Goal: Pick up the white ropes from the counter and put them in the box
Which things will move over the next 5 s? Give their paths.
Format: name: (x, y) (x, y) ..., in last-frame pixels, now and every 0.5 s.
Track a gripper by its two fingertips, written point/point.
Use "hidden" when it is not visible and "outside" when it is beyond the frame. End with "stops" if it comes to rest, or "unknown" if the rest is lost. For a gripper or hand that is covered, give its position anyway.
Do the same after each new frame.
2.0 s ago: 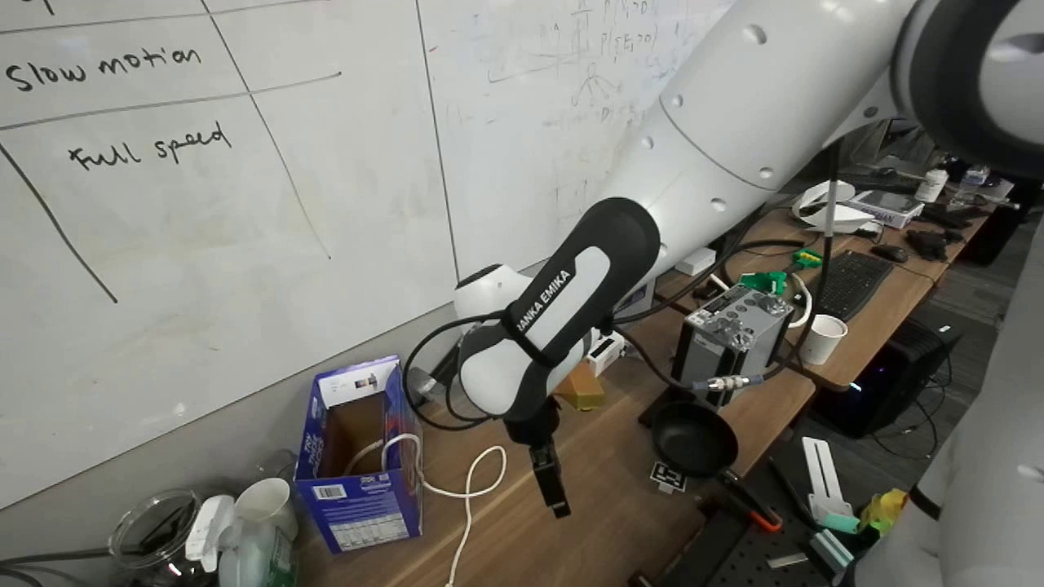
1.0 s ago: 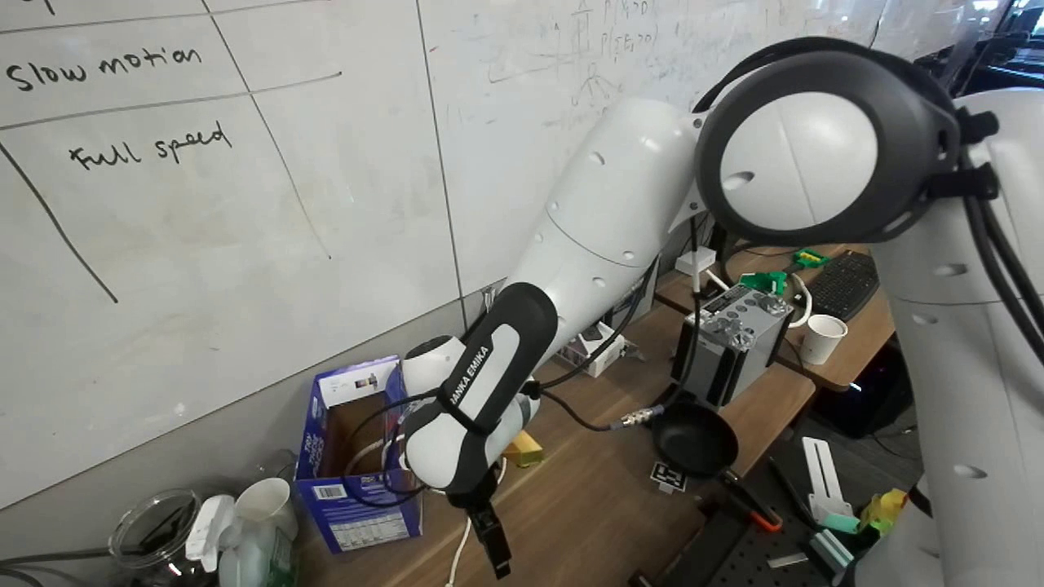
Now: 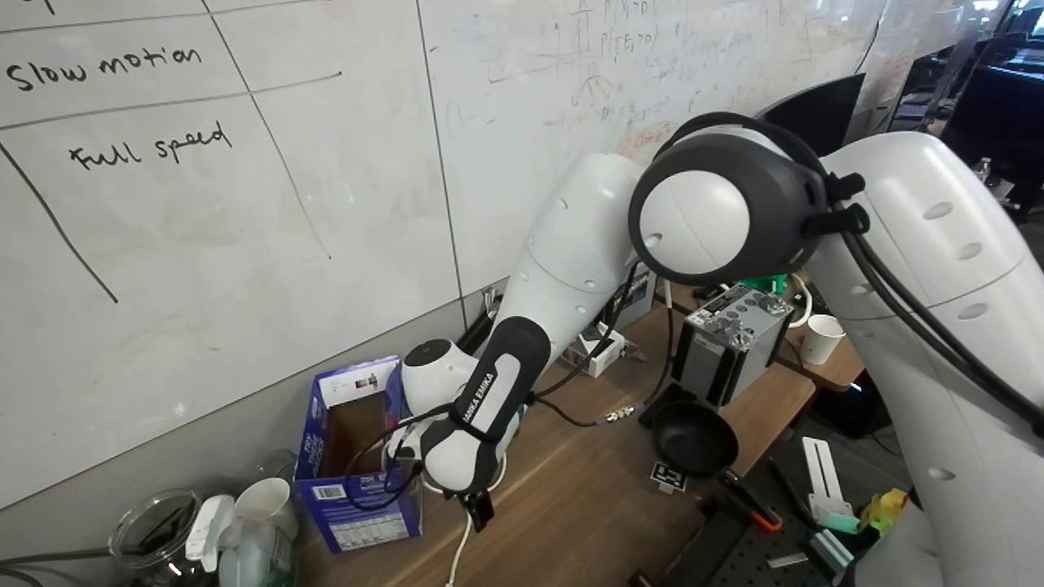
gripper: (451, 496)/(481, 525) (457, 473)/(485, 500) (462, 473)/(488, 499) (463, 478)/(488, 504) (463, 477)/(488, 503) (461, 476)/(487, 502) (459, 475)/(484, 501) (459, 475)/(484, 501) (463, 482)/(476, 495) (468, 487)/(469, 488) (455, 483)/(456, 484)

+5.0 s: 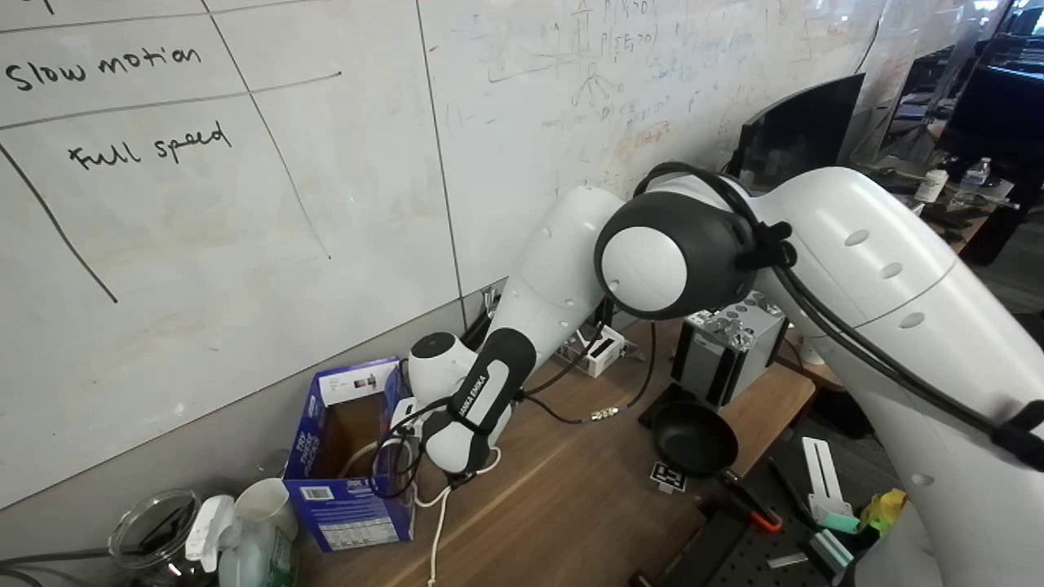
white rope: (432, 488) (409, 469) (386, 451) (358, 427) (331, 433) (331, 437) (334, 441) (337, 445) (340, 456) (343, 466) (346, 471)
gripper: (455, 483)/(456, 484) (418, 461)/(420, 463) (385, 408)/(386, 410) (334, 382)/(335, 385) (311, 399)/(311, 401) (312, 410)/(313, 412) (335, 422)/(336, 423) (326, 434)/(327, 435) (318, 444)/(320, 445) (324, 435)/(341, 445) (349, 389)/(372, 414)

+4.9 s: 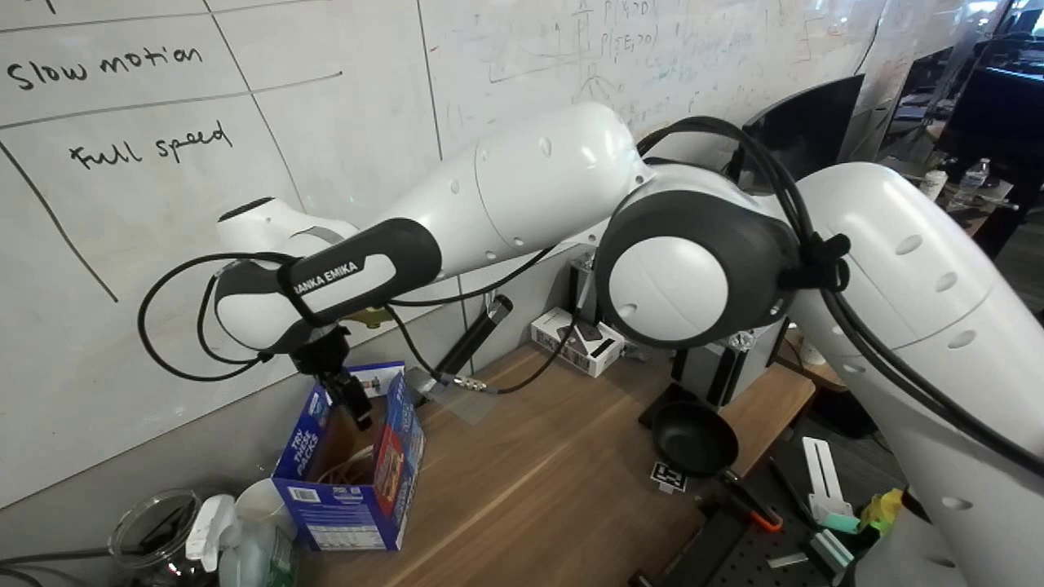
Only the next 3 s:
gripper: (345, 400)/(368, 422) (400, 320)/(409, 351) (483, 283)/(477, 320) (575, 279)/(553, 320) (630, 283)/(592, 318) (644, 289)/(599, 319) (654, 297)/(609, 328)

